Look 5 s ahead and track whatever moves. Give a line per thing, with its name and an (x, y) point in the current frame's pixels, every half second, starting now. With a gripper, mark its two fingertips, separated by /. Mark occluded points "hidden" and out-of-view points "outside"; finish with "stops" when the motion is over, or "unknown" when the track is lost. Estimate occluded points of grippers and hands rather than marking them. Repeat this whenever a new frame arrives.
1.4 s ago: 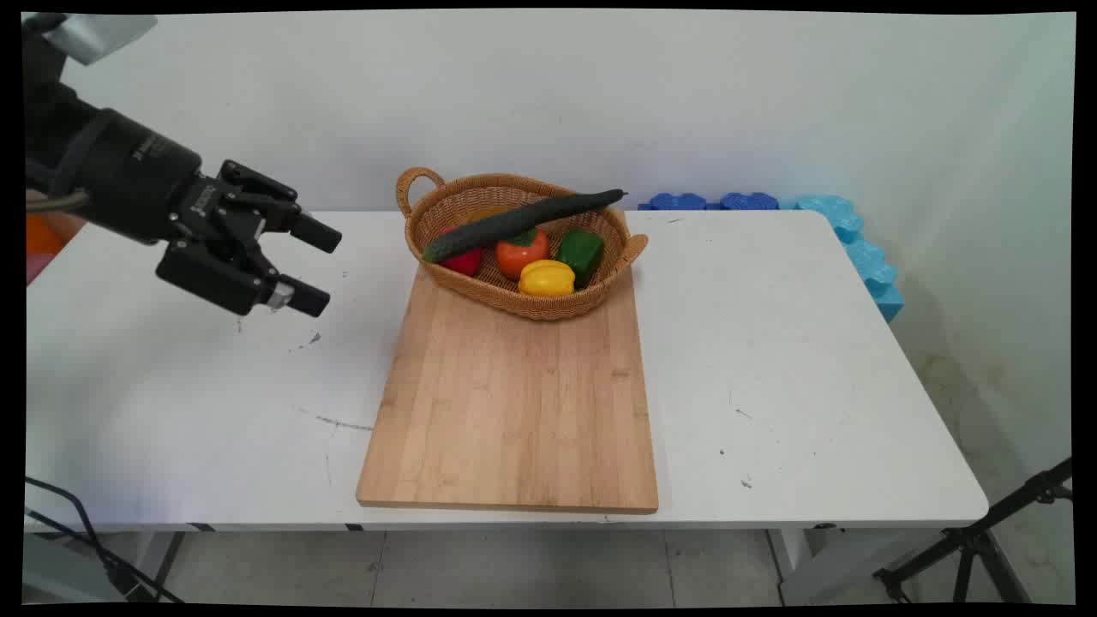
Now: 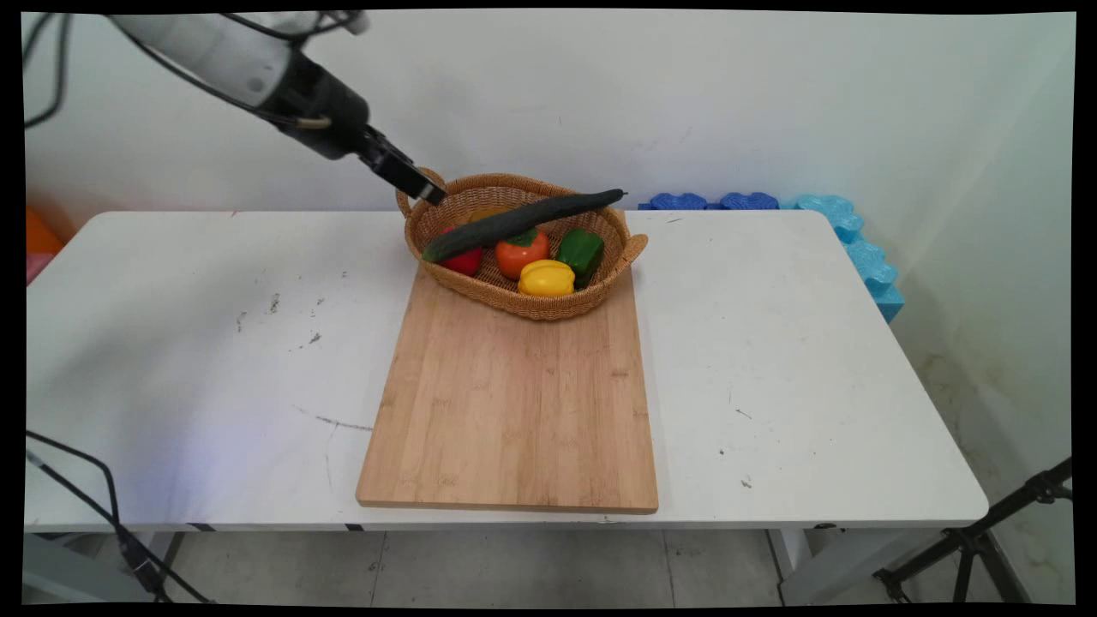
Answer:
long dark green cucumber: (519, 219) (519, 219) (519, 219) (522, 219) (525, 218) (512, 210) (493, 199) (470, 228) (453, 325) (457, 387) (471, 418)
black robot gripper: (439, 201)/(444, 194) (473, 219)/(477, 209) (495, 233)/(495, 215) (503, 237)/(501, 217) (506, 235)/(505, 219) (484, 233)/(490, 219) (453, 231)/(469, 218) (420, 263)/(443, 252) (398, 352)/(421, 343) (402, 412)/(423, 401) (419, 440)/(436, 426)

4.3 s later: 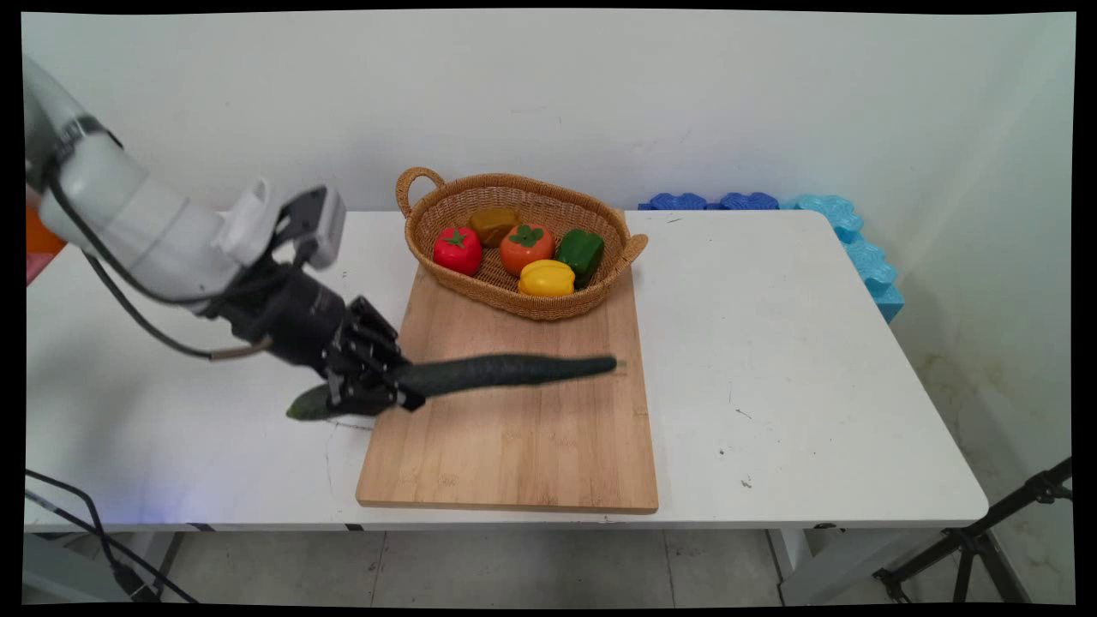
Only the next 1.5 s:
long dark green cucumber: (453, 377) (466, 408) (480, 439) (496, 443)
black robot gripper: (396, 403)/(418, 392) (413, 431)/(432, 417) (430, 459)/(446, 442) (462, 468)/(466, 431)

